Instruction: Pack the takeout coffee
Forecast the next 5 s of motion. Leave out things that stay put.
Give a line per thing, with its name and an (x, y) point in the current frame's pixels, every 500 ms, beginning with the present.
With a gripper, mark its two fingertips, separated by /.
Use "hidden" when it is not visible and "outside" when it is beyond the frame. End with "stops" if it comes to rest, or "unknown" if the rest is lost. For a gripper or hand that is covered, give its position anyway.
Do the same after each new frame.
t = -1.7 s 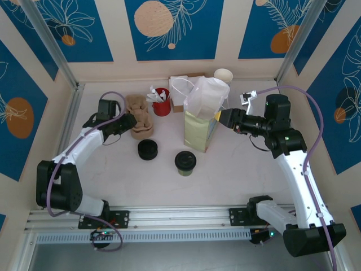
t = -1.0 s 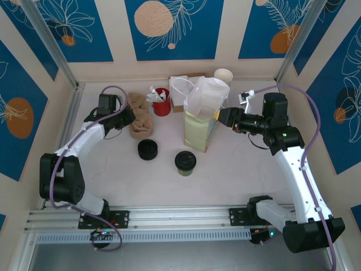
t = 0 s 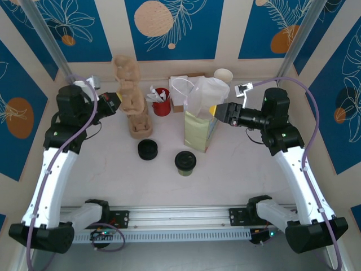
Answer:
brown pulp cup carrier: (129, 85) (140, 77) (152, 69) (162, 71) (171, 73) (184, 72) (193, 87) (192, 100) (191, 106) (193, 105) (198, 99)
robot's left gripper: (119, 96)/(119, 96) (124, 88)/(124, 88) (136, 87)/(136, 87) (148, 89)/(148, 89) (154, 90)/(154, 90) (155, 80)/(162, 85) (176, 79)/(183, 94) (191, 95)/(193, 109) (192, 103)/(193, 113) (193, 104)/(194, 110) (198, 96)/(199, 102)
robot's right gripper: (210, 109)/(213, 110) (198, 107)/(201, 104) (185, 105)/(186, 99) (181, 106)/(181, 99) (182, 101)/(182, 100) (197, 95)/(197, 94) (203, 109)/(203, 109) (202, 120)/(202, 120) (202, 122)/(202, 122) (203, 120)/(205, 120) (227, 106)/(235, 109)

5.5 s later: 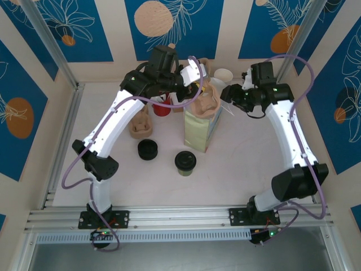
brown pulp cup carrier: (203, 89) (205, 85) (209, 89) (212, 97) (213, 102) (213, 104) (214, 105) (215, 105) (215, 105) (216, 104) (217, 108)
green paper bag with handles: (204, 114) (205, 114) (214, 116) (215, 124) (216, 126) stops
robot's left gripper: (201, 83)/(203, 89) (203, 80)/(205, 85) (209, 84)/(211, 89) (212, 96)/(214, 101) (214, 104)/(215, 109) (214, 107)/(215, 112) (215, 110)/(216, 114) (216, 109)/(218, 112) (216, 108)/(218, 111) (218, 108)/(219, 110) (218, 111)/(219, 114)
robot's right gripper: (223, 97)/(233, 103) (222, 101)/(225, 102) (231, 101)/(232, 102) (230, 107)/(231, 107) (228, 107)/(231, 109) (227, 102)/(233, 105) (234, 104)/(242, 107) (235, 124)/(242, 128) (230, 128)/(238, 132) (228, 130)/(235, 133) (239, 124)/(246, 128)

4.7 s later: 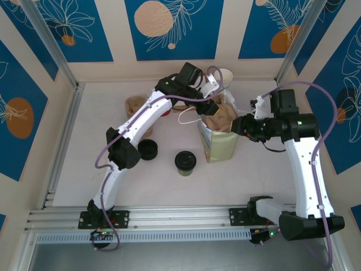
brown pulp cup carrier: (217, 105) (217, 110) (219, 115) (219, 117) (220, 118) (220, 120) (219, 121) (219, 123) (220, 125) (222, 129) (223, 134)
green paper bag with handles: (218, 125) (219, 126) (222, 129) (221, 130) (221, 130) (220, 131) (220, 132) (220, 133) (221, 134) (223, 136) (224, 137)
robot's left gripper: (218, 109)/(220, 111) (218, 114)/(220, 117) (220, 119)/(221, 122) (221, 122)/(222, 126) (221, 123)/(222, 127) (221, 125)/(221, 130) (220, 126)/(221, 131) (219, 128)/(220, 133) (220, 130)/(220, 135) (223, 134)/(223, 139) (223, 139)/(223, 144)
robot's right gripper: (231, 128)/(238, 131) (240, 120)/(247, 124) (239, 116)/(246, 119) (236, 117)/(243, 120) (237, 119)/(239, 120) (237, 120)/(237, 120) (237, 121)/(237, 121) (236, 122)/(236, 123) (237, 125)/(237, 125) (243, 129)/(243, 129) (244, 127)/(244, 127)

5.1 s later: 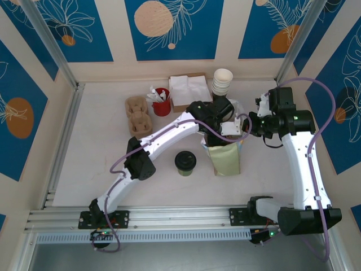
brown pulp cup carrier: (223, 135) (226, 137) (228, 137) (227, 133) (220, 128) (217, 134) stops
green paper bag with handles: (224, 137) (226, 138) (228, 137) (228, 134) (222, 128) stops
robot's left gripper: (223, 140)/(223, 144) (227, 141)/(227, 145) (227, 137)/(229, 151) (225, 129)/(228, 146) (226, 111)/(231, 131) (219, 100)/(229, 118) (204, 95)/(216, 112) (181, 94)/(196, 106) (178, 100)/(193, 110) (177, 100)/(192, 109) (173, 101)/(189, 111)
robot's right gripper: (244, 127)/(244, 127) (245, 127)/(246, 127) (246, 128)/(246, 128) (246, 125)/(246, 125) (240, 121)/(241, 121) (238, 117)/(244, 123) (245, 123)/(256, 131) (240, 90)/(252, 95) (231, 95)/(244, 98) (234, 101)/(237, 101) (238, 96)/(238, 96)

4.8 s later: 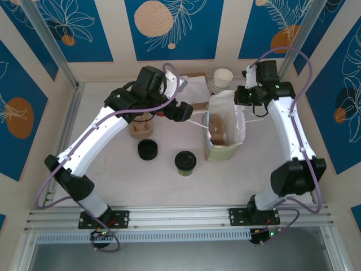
green coffee cup with black lid: (185, 163) (185, 163) (185, 163) (185, 163) (185, 163) (185, 163) (185, 163) (184, 163) (178, 162) (166, 162) (159, 163)
robot's left gripper: (175, 101)/(190, 110) (171, 100)/(187, 110) (180, 100)/(193, 109) (192, 101)/(208, 111) (169, 126)/(188, 138) (178, 148)/(196, 160) (177, 154)/(195, 166) (177, 156)/(192, 165) (172, 155)/(186, 164) (154, 156)/(170, 162) (149, 149)/(170, 158)
robot's right gripper: (236, 98)/(236, 98) (236, 99)/(236, 99) (238, 101)/(239, 101) (244, 105)/(244, 105) (250, 103)/(250, 103) stops

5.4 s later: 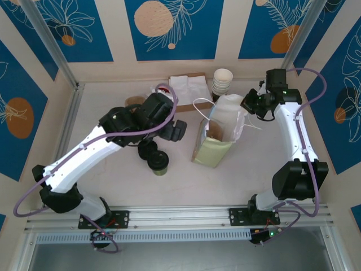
brown pulp cup carrier: (212, 139) (206, 142) (206, 144) (207, 146) (206, 148) (205, 150) (205, 152) (206, 151) stops
green paper bag with handles: (219, 130) (212, 133) (211, 135) (211, 136) (210, 137) (209, 139) stops
robot's left gripper: (158, 119)/(180, 127) (207, 113)/(221, 122) (214, 123)/(225, 129) (212, 125)/(221, 129) (208, 128)/(217, 133) (205, 132)/(214, 136) (202, 139)/(212, 144) (201, 141)/(211, 145) (202, 145)/(212, 149) (203, 146)/(213, 150) (206, 147)/(216, 150)
robot's right gripper: (243, 106)/(243, 106) (234, 108)/(234, 108) (235, 108)/(235, 108) (236, 112)/(236, 112) (236, 113)/(236, 113) (235, 115)/(235, 115) (235, 117)/(235, 117) (235, 115)/(235, 115) (234, 116)/(234, 116) (232, 114)/(232, 114) (230, 112)/(230, 112)

